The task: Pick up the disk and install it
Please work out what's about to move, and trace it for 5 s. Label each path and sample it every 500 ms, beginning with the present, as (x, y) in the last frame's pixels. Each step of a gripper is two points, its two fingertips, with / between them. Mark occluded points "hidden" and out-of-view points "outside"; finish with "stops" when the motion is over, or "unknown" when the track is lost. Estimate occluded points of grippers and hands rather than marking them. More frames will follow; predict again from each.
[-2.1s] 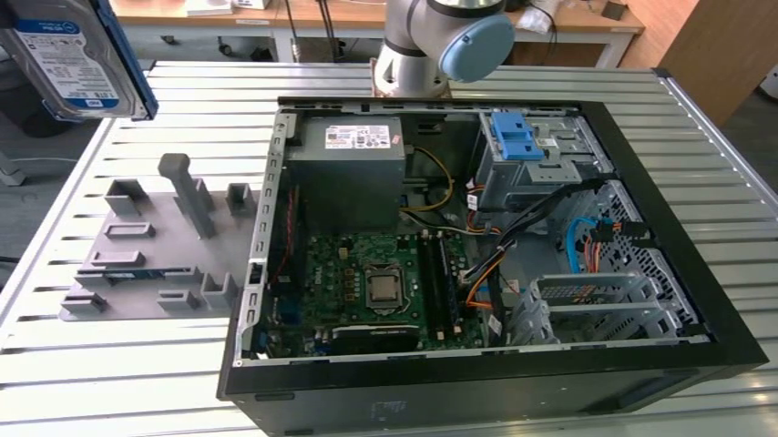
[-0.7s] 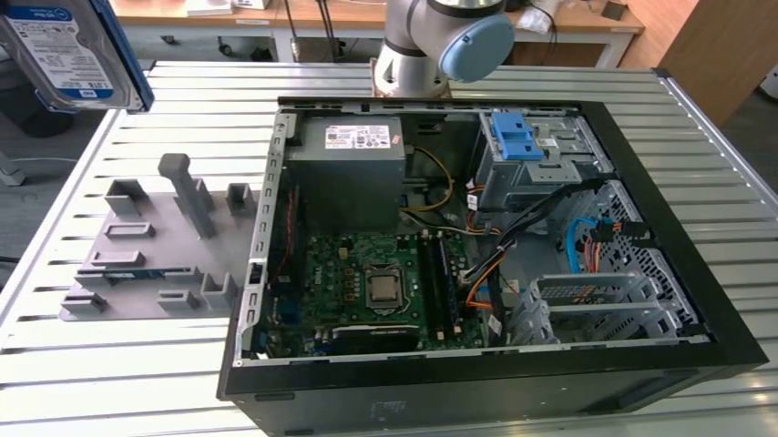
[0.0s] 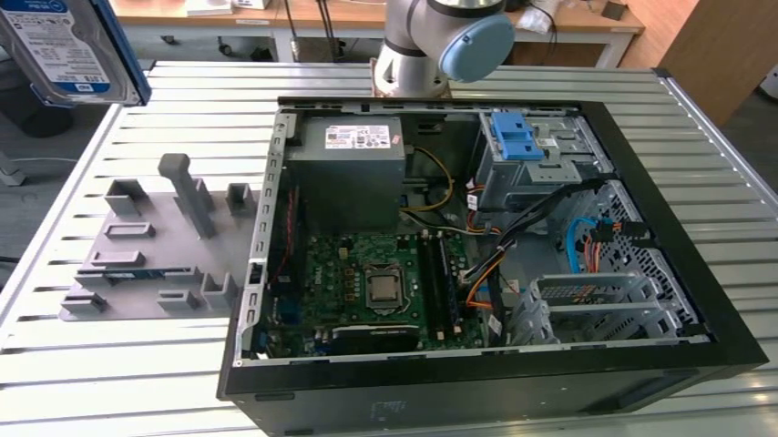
hard disk in blue caddy: (63, 33) (61, 30) (59, 28) (57, 27) (55, 26) (53, 28) (53, 32) (60, 32) (66, 32) (74, 32) (80, 32)

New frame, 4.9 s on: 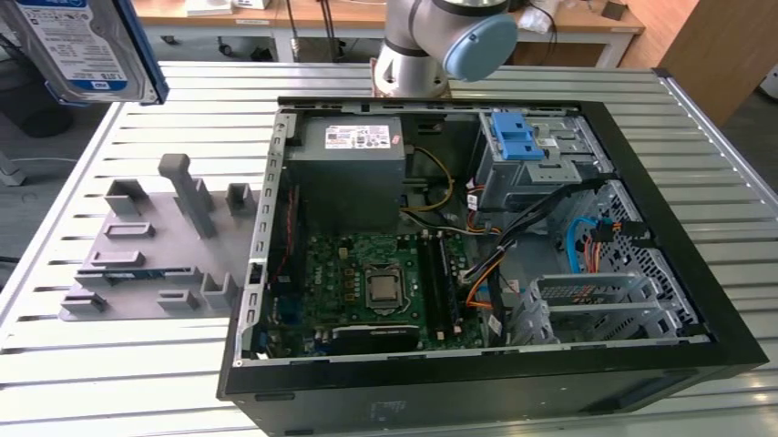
hard disk in blue caddy: (80, 32) (81, 32) (80, 33) (79, 36) (80, 38) (84, 39) (86, 42) (86, 46) (88, 49) (94, 50) (100, 51)
gripper: outside outside outside outside/(3, 5) outside/(5, 5) outside/(10, 6) outside/(11, 10) outside/(11, 13) (28, 1)/(12, 17) (36, 2)/(20, 17) (43, 2)/(27, 18)

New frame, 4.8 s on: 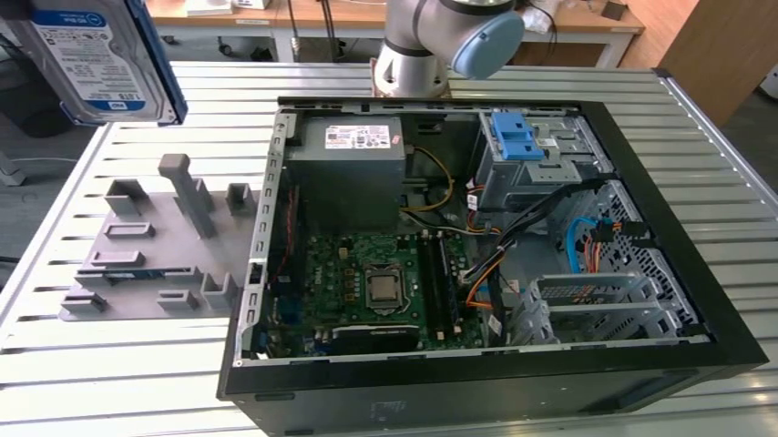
hard disk in blue caddy: (98, 50) (102, 52) (107, 54) (114, 54) (121, 54) (127, 54) (134, 55) (142, 55) (148, 55) (154, 56) (159, 57)
gripper: (41, 2)/(25, 18) (45, 4)/(29, 20) (47, 7)/(32, 23) (54, 7)/(38, 23) (61, 7)/(46, 23) (71, 7)/(56, 24) (80, 8)/(66, 24) (88, 8)/(75, 24) (95, 8)/(82, 24) (101, 9)/(88, 25) (106, 11)/(93, 28)

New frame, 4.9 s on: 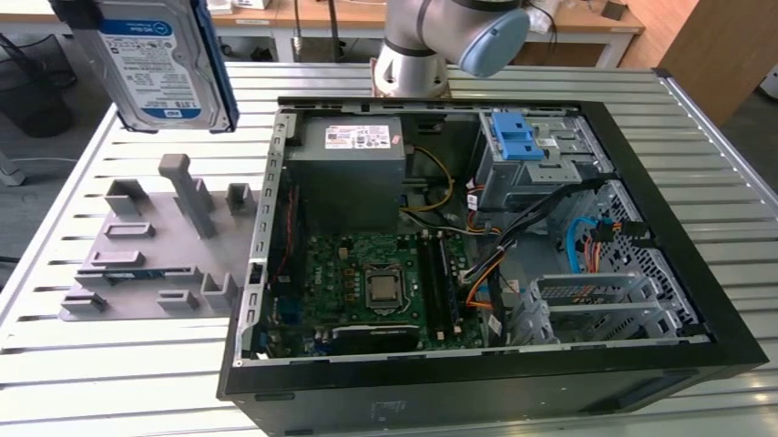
hard disk in blue caddy: (158, 57) (164, 59) (169, 60) (175, 62) (181, 62) (186, 62) (192, 62) (197, 62) (202, 62) (208, 62) (213, 62)
gripper: (105, 11)/(92, 27) (109, 14)/(96, 31) (115, 16)/(102, 32) (122, 16)/(110, 33) (129, 16)/(117, 33) (135, 16)/(124, 33) (141, 16)/(130, 33) (148, 16)/(137, 33) (154, 16)/(143, 33) (159, 17)/(148, 33) (165, 17)/(155, 33)

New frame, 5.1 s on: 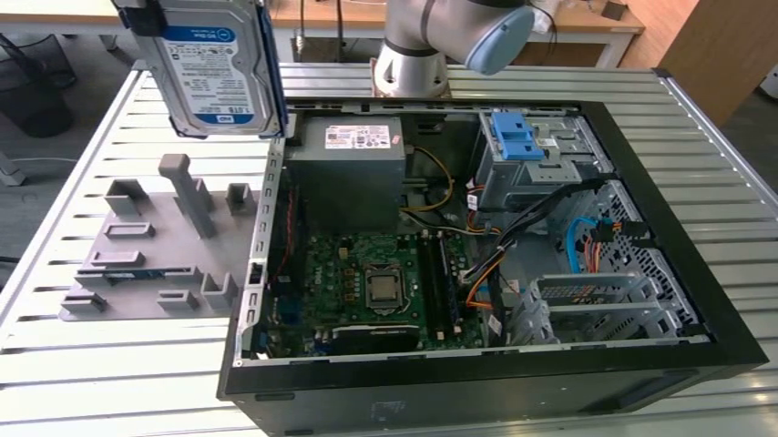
hard disk in blue caddy: (214, 62) (223, 62) (233, 62) (242, 62) (250, 62) (257, 62) (264, 62) (271, 62) (278, 62) (286, 62) (294, 62)
gripper: (166, 17)/(156, 33) (176, 17)/(166, 34) (188, 18)/(180, 34) (198, 18)/(189, 34) (205, 18)/(197, 35) (211, 18)/(204, 35) (218, 19)/(211, 35) (227, 19)/(221, 35) (235, 19)/(229, 35) (243, 19)/(237, 36) (252, 19)/(247, 36)

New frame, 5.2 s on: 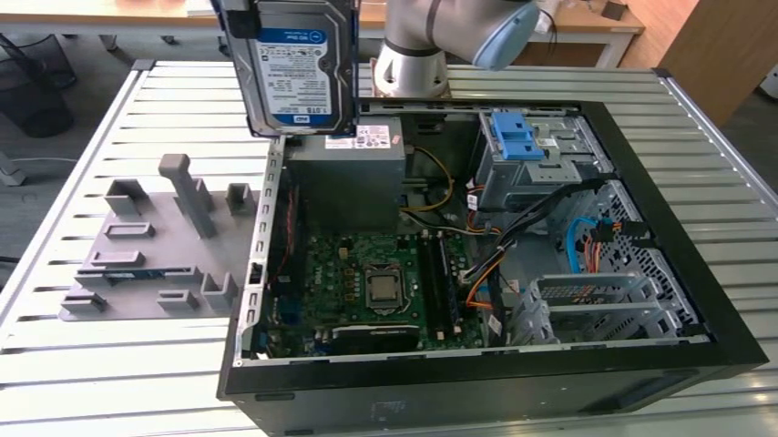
hard disk in blue caddy: (298, 62) (303, 62) (309, 62) (316, 62) (325, 62) (331, 64) (333, 68) (336, 72) (342, 74) (361, 74) (373, 74)
gripper: (256, 19)/(251, 36) (262, 20)/(257, 36) (268, 20)/(263, 36) (276, 20)/(272, 36) (287, 20)/(283, 36) (294, 21)/(291, 37) (294, 26)/(291, 43) (295, 31)/(291, 48) (303, 32)/(300, 49) (322, 32)/(319, 50) (346, 33)/(345, 50)

